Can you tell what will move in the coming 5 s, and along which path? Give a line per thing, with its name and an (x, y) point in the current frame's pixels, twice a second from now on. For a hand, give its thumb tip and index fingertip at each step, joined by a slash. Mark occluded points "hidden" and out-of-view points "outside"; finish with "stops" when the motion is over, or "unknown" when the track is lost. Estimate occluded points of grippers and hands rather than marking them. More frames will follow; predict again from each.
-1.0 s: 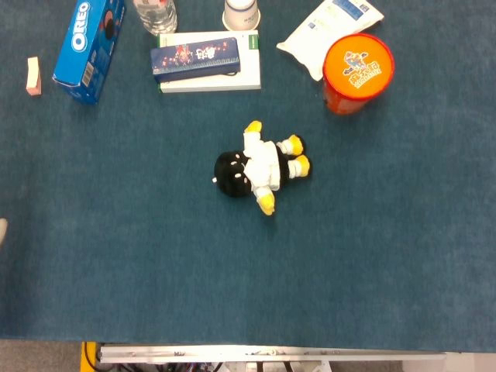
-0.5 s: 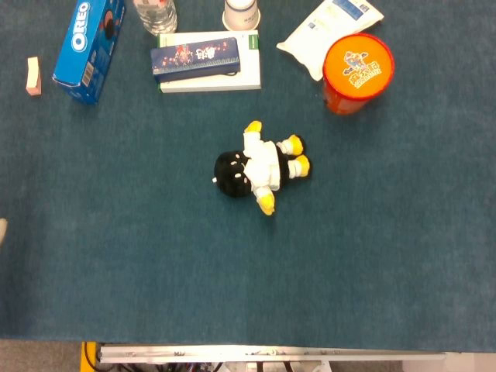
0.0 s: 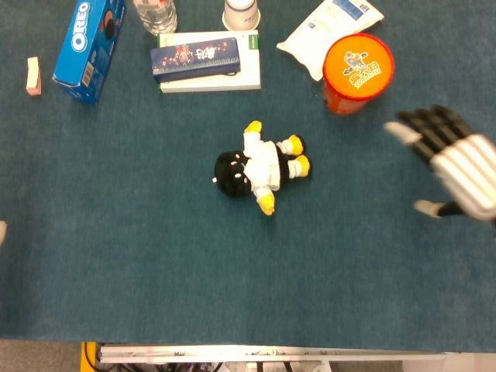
right robot hand: (416, 205)/(387, 126) (301, 218)/(280, 138) (264, 208)/(255, 137) (250, 215)/(240, 146) (253, 227)/(240, 157) (245, 232)/(231, 161) (247, 238)/(231, 167) (245, 237)/(229, 166) (247, 235)/(230, 165) (243, 231)/(228, 160) (247, 232)/(230, 159)

